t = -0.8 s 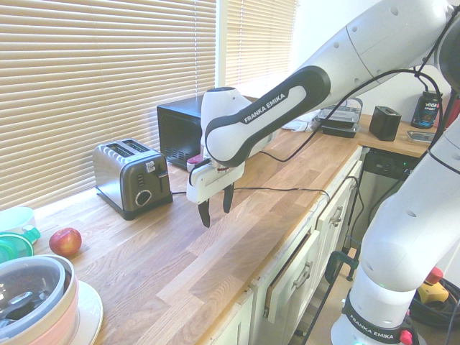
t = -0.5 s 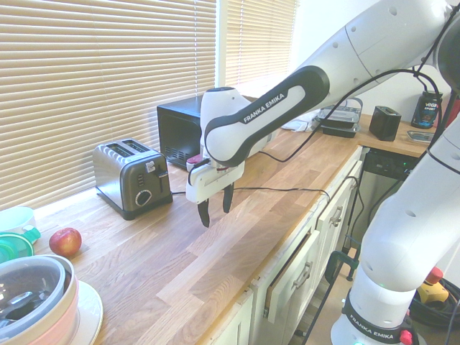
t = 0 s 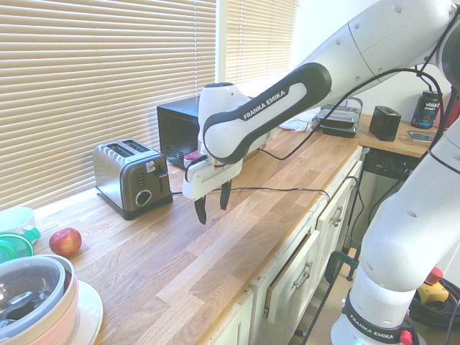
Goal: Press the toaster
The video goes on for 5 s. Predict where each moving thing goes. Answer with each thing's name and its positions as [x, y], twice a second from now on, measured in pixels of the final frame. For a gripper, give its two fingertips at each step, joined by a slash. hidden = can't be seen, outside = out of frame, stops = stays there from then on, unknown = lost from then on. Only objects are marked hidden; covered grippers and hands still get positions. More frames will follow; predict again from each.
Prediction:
robot gripper: [203, 224]/[224, 210] [187, 196]/[209, 184] [167, 179]/[191, 166] [161, 174]/[185, 162] [157, 171]/[180, 160] [158, 172]/[174, 163] [160, 172]/[170, 167] [163, 173]/[167, 171] [162, 176]/[165, 174] stops

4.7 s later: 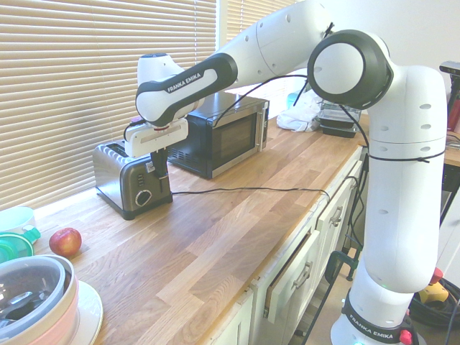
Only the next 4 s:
robot gripper: [160, 177]/[164, 175] [161, 179]/[164, 177] [161, 181]/[164, 179] [160, 186]/[164, 184] [159, 195]/[163, 193] [158, 201]/[162, 198] [158, 201]/[162, 198] [157, 198]/[161, 196] [155, 192]/[159, 190]

